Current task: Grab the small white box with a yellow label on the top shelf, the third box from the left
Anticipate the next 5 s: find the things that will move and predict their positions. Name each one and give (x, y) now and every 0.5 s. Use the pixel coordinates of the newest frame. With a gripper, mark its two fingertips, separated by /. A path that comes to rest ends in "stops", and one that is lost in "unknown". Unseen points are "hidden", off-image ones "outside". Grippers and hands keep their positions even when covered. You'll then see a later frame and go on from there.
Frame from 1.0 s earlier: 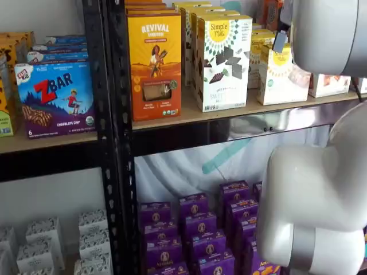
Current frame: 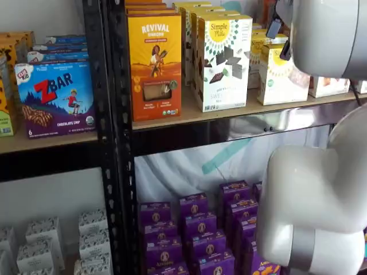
robot gripper: (271, 37)/(284, 59) (271, 43)/(286, 62) (272, 45)/(288, 63) (274, 46)/(290, 64) (274, 46)/(291, 65) (274, 46)/(291, 65) (274, 47)/(290, 64) (275, 47)/(288, 64) (275, 48)/(288, 64) (276, 48)/(287, 64) (278, 50)/(285, 64)

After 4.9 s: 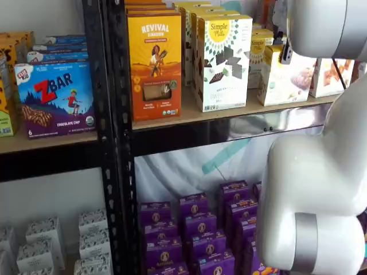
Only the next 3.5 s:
small white box with yellow label: (286, 75) (286, 75) (287, 75) (288, 74) (289, 71) (293, 69) (298, 74) (301, 76)
robot gripper: (278, 50)/(285, 64) (279, 51)/(283, 64) (279, 51)/(283, 64) (280, 50)/(285, 62) (282, 47)/(286, 59) (286, 43)/(291, 56) (291, 46)/(296, 60) (295, 48)/(300, 62)

